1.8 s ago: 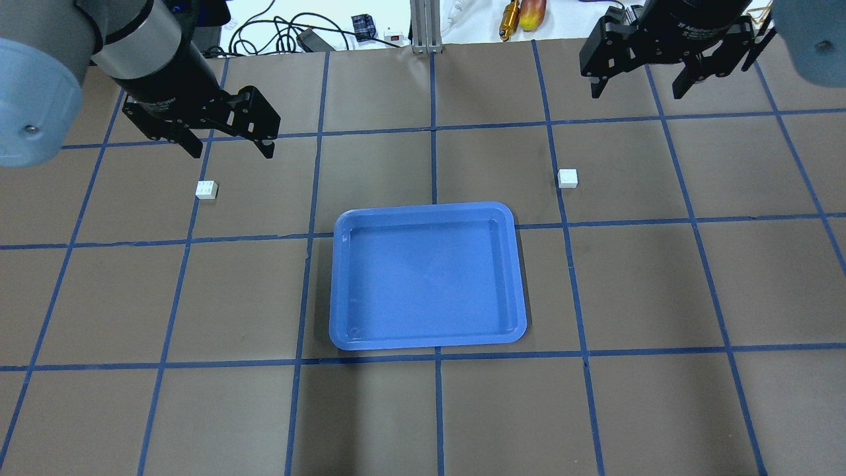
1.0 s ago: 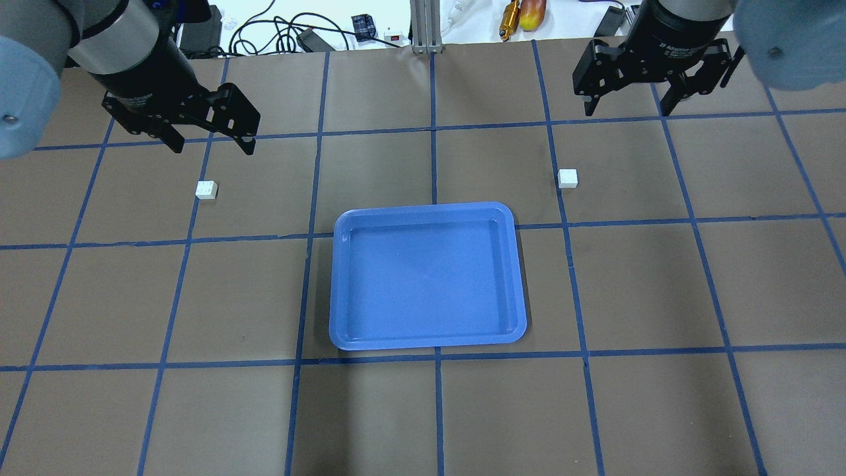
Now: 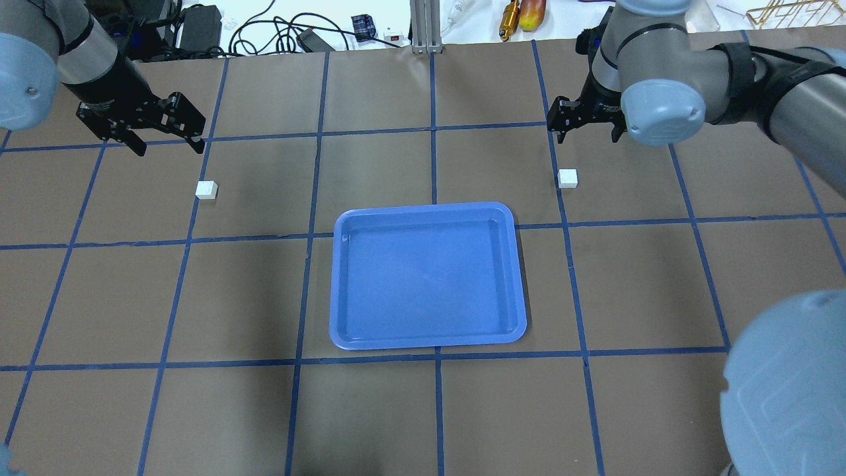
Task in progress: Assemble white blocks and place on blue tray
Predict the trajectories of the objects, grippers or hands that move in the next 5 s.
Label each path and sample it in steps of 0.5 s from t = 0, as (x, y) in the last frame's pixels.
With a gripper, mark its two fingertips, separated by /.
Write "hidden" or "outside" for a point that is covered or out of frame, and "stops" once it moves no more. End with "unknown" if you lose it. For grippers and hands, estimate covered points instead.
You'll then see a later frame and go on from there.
white block: (206, 190) (206, 190) (206, 190) (207, 189) (211, 184) (249, 182) (331, 210) (388, 239) (409, 267) (418, 281) (422, 279)
white block: (567, 177) (567, 177) (567, 177) (567, 177) (567, 177) (567, 177) (567, 180) (567, 182) (565, 176) (549, 185) (523, 211)
robot's left gripper: (153, 156)/(202, 153) (176, 167)/(218, 169) (188, 186)/(227, 187) (197, 193)/(215, 193) (199, 188)/(214, 188) (245, 185)/(261, 182) (329, 213)/(347, 209) (394, 251)/(412, 248) (410, 280)/(428, 277) (409, 285)/(430, 282) (388, 271)/(429, 265)
robot's right gripper: (557, 144)/(604, 143) (558, 155)/(600, 140) (567, 157)/(587, 122) (583, 167)/(590, 129) (585, 192)/(583, 154) (582, 204)/(576, 166) (576, 204)/(570, 170) (570, 196)/(567, 174) (569, 186)/(567, 172) (553, 184)/(551, 168) (521, 232)/(517, 213)

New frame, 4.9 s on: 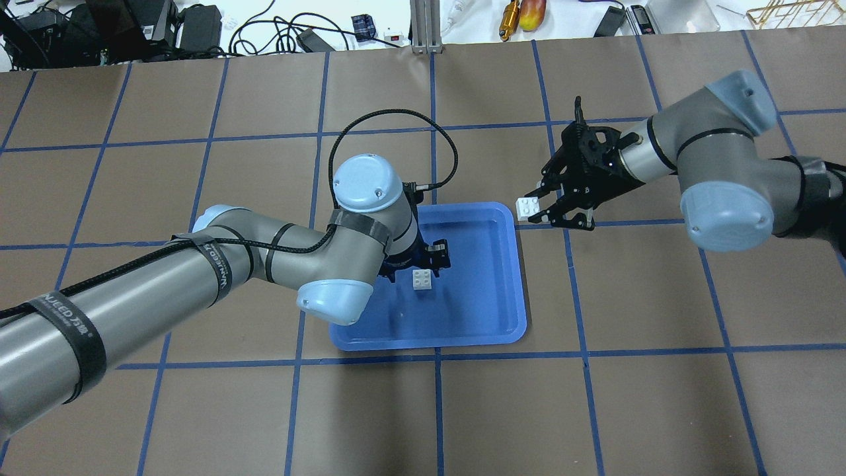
white block: (527, 208) (501, 231) (475, 255) (455, 267) (446, 270) (443, 273) (441, 275) stops
robot's left gripper: (395, 275)/(432, 270) (374, 270)/(413, 261) (391, 274)/(397, 273) (400, 276)/(400, 276) (406, 276)/(406, 276) stops
robot's right gripper: (526, 224)/(523, 205) (493, 261)/(490, 241) (470, 276)/(469, 257) (454, 277)/(453, 260) (450, 278)/(449, 260) (442, 284)/(442, 266) (442, 286)/(442, 269) (441, 288)/(441, 270) (443, 292)/(442, 268) (448, 292)/(449, 247) (457, 245)/(462, 201)

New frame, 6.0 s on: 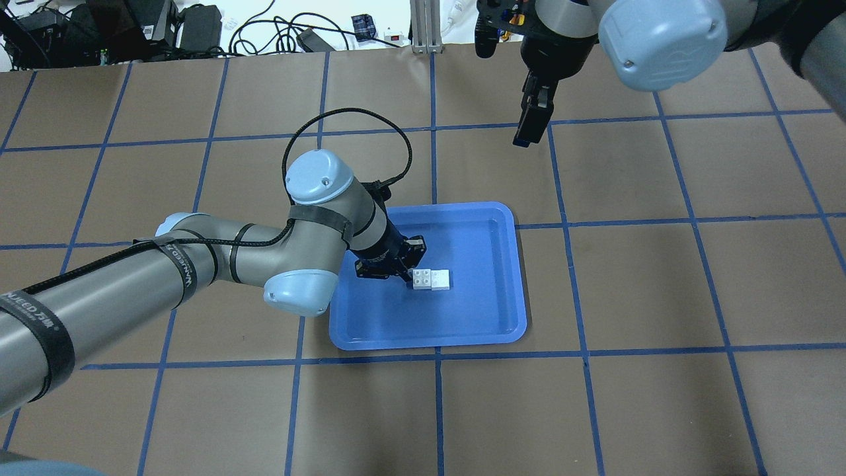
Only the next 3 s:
robot's left gripper: (409, 277)/(409, 277) (409, 268)/(409, 268) (391, 234)/(391, 234) (327, 190)/(333, 188) (253, 152)/(293, 144) (176, 125)/(242, 118) (171, 119)/(238, 113)
robot's right gripper: (519, 144)/(528, 96) (519, 132)/(550, 90) (514, 124)/(573, 107) (537, 127)/(605, 115) (580, 130)/(653, 117) (610, 122)/(685, 113) (610, 124)/(685, 115)

